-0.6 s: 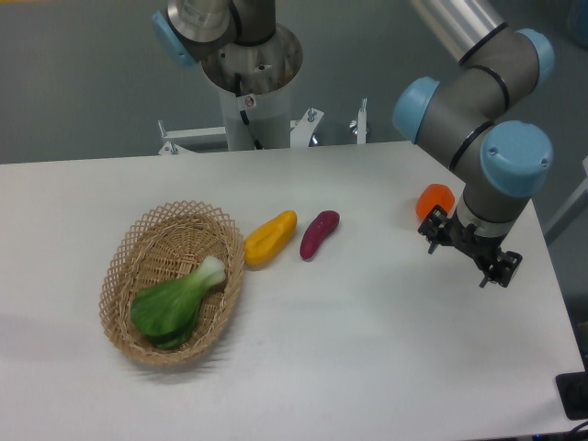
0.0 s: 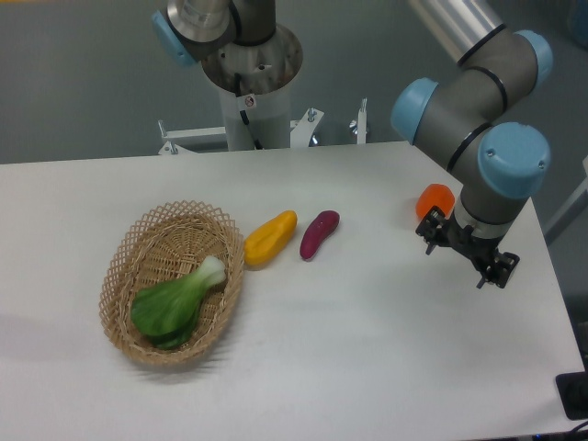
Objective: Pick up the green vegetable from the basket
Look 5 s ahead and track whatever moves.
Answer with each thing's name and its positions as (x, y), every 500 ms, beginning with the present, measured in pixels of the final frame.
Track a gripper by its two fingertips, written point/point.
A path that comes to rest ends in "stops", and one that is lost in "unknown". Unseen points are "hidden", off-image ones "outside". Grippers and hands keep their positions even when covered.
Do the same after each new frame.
green bok choy: (175, 303) (175, 303) (175, 303) (175, 303) (175, 303) (175, 303) (175, 303) (174, 302) (171, 298) (175, 296) (210, 299)
gripper: (480, 281)/(433, 250) (453, 295)/(405, 265) (421, 303)/(371, 277) (339, 306)/(294, 277) (246, 310)/(208, 278) (204, 291)/(170, 259) (205, 302)/(172, 270) (201, 302)/(176, 275) (185, 290)/(185, 290) (185, 288)/(184, 288) (218, 291)/(217, 290)

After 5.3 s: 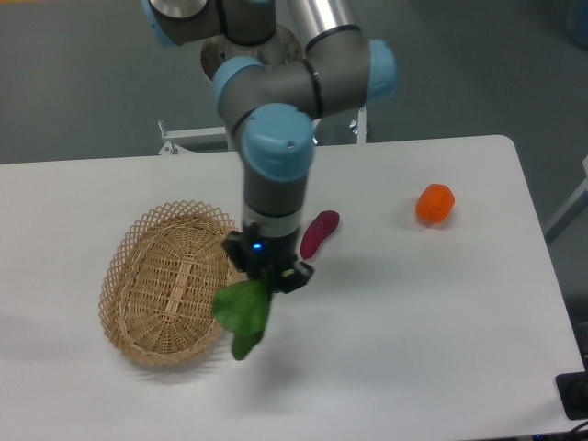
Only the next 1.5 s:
green bok choy: (253, 302) (321, 292) (384, 283) (432, 274)
gripper: (267, 293)/(266, 292) (329, 283)/(327, 282) (402, 266)/(400, 265) (446, 258)/(445, 257)

